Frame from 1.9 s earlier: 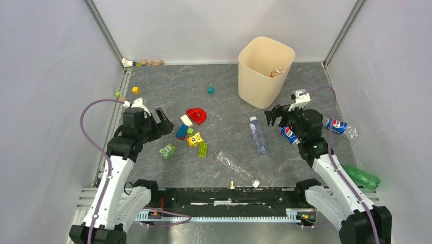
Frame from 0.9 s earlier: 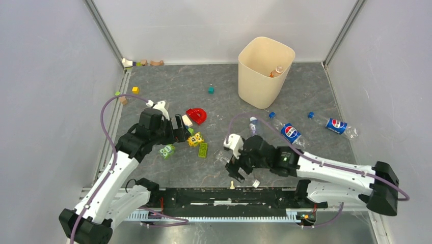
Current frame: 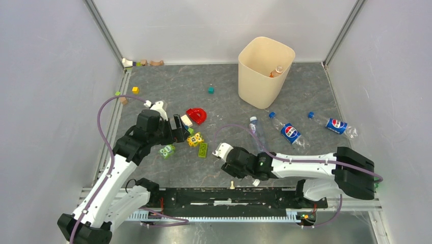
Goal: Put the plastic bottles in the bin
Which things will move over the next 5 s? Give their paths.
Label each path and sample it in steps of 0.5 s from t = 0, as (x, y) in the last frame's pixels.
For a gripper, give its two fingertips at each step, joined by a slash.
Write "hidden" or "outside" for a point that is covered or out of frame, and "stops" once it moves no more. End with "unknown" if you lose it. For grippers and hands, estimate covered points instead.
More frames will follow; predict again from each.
clear bottle with white cap: (237, 168) (234, 156) (234, 139) (235, 128) (245, 120) (266, 66) (275, 46) (260, 61) hidden hidden hidden
robot's left gripper: (171, 136)/(189, 133) (172, 136)/(189, 134) (195, 133)/(210, 136) (219, 120)/(232, 124) (236, 115)/(249, 122) (224, 114)/(239, 122) (206, 122)/(224, 128) (191, 130)/(210, 137) (178, 135)/(198, 142) stops
robot's right gripper: (234, 172)/(240, 161) (228, 159)/(235, 149) (229, 144)/(236, 134) (228, 136)/(236, 125) (237, 127)/(246, 117) (256, 68)/(272, 63) (270, 39)/(288, 37) (276, 57)/(298, 54) (279, 114)/(299, 111) (277, 130)/(295, 127) (280, 133)/(298, 130)

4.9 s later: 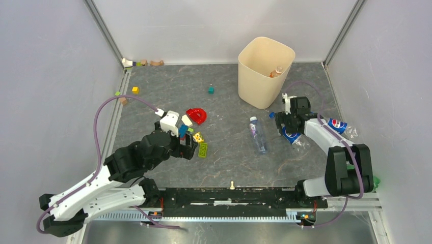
Pepsi bottle: (290, 132) (289, 132) (292, 127) (299, 100) (297, 44) (280, 50) (260, 70) stops
robot's left gripper: (178, 136)/(197, 143) (178, 136)/(197, 143) (178, 136)/(197, 143) (177, 136)/(196, 142) (178, 137)/(197, 143) (177, 136)/(196, 143) (178, 136)/(198, 143) (226, 131)/(246, 135) (254, 130)/(273, 133) (246, 138)/(260, 141) (242, 142)/(251, 144)
robot's right gripper: (280, 133)/(298, 129) (284, 135)/(292, 133) (286, 128)/(294, 127) (293, 107)/(302, 106) (292, 41)/(302, 39) (267, 26)/(286, 25) (281, 33)/(303, 31) (300, 79)/(324, 82) (311, 89)/(337, 94) (310, 93)/(335, 98) (309, 95)/(335, 99)

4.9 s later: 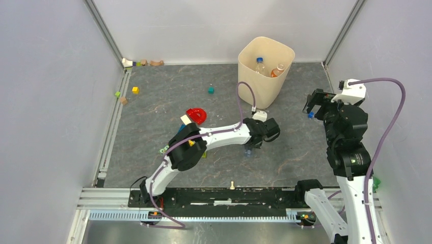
bluish water bottle: (252, 139) (264, 94) (276, 49) (279, 42) hidden (257, 71) stops
Pepsi bottle: (334, 125) (334, 125) (334, 125) (334, 125) (334, 125) (334, 125) (334, 125) (332, 122) (319, 125) (303, 130) (302, 106)
robot's left gripper: (244, 141)/(253, 143) (251, 108)/(262, 112) (268, 54)/(280, 57) (267, 44)/(289, 49) (257, 54)/(279, 62) (235, 76)/(256, 85) (236, 92)/(255, 103) (233, 102)/(251, 113) (230, 106)/(248, 117) (219, 113)/(237, 124) (194, 118)/(213, 129)
robot's right gripper: (309, 94)/(335, 98) (307, 97)/(332, 102) (309, 99)/(334, 104) (309, 102)/(334, 108) (306, 107)/(328, 116) (326, 110)/(337, 127) (325, 111)/(331, 128) (323, 114)/(327, 127) (311, 119)/(314, 125) (292, 129)/(297, 134) (292, 119)/(299, 122)

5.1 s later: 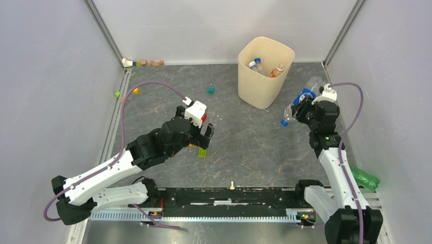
Pepsi bottle: (302, 100) (296, 37) (276, 35) (260, 38) (261, 50) (262, 55) (262, 59) (267, 61) stops
robot's left gripper: (193, 120)/(212, 131) (191, 120)/(210, 132) (190, 120)/(209, 131) (190, 120)/(209, 132) (190, 120)/(209, 132) (190, 121)/(209, 132) (190, 121)/(209, 132) (190, 121)/(209, 132) (195, 118)/(214, 129) (225, 76)/(249, 81) (242, 67)/(262, 68)
robot's right gripper: (293, 106)/(300, 109) (288, 40)/(297, 39) (268, 35)/(289, 32) (274, 40)/(296, 39) (278, 45)/(300, 46) (255, 48)/(273, 49) (252, 52)/(271, 52) (254, 50)/(274, 48) (276, 71)/(300, 73) (302, 116)/(321, 129) (320, 134)/(334, 152)

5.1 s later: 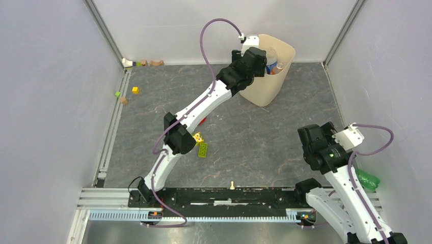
green bottle: (358, 176) (358, 176) (358, 176) (358, 176) (357, 179) (359, 179) (363, 182) (358, 173) (339, 139) (293, 59) (256, 57)
robot's left gripper: (241, 66)/(259, 66) (248, 63)/(251, 63) (228, 61)/(245, 63) (224, 58)/(245, 61) (221, 64)/(242, 68) (221, 65)/(243, 69) (225, 78)/(246, 84) (226, 83)/(247, 90) (218, 89)/(238, 96) (179, 91)/(202, 95) (175, 90)/(199, 93)
robot's right gripper: (322, 135)/(336, 154) (321, 134)/(335, 154) (336, 136)/(346, 157) (343, 176)/(344, 196) (348, 170)/(348, 190) (360, 150)/(363, 172) (359, 166)/(358, 186) (356, 168)/(355, 185) (334, 141)/(338, 155) (277, 39)/(291, 45) (255, 38)/(274, 41)

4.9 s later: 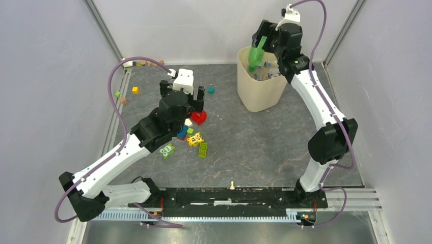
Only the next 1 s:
green bottle: (257, 55) (255, 72) (254, 72)
robot's right gripper: (254, 35)/(274, 39) (260, 29)/(281, 31) (255, 41)/(277, 40)

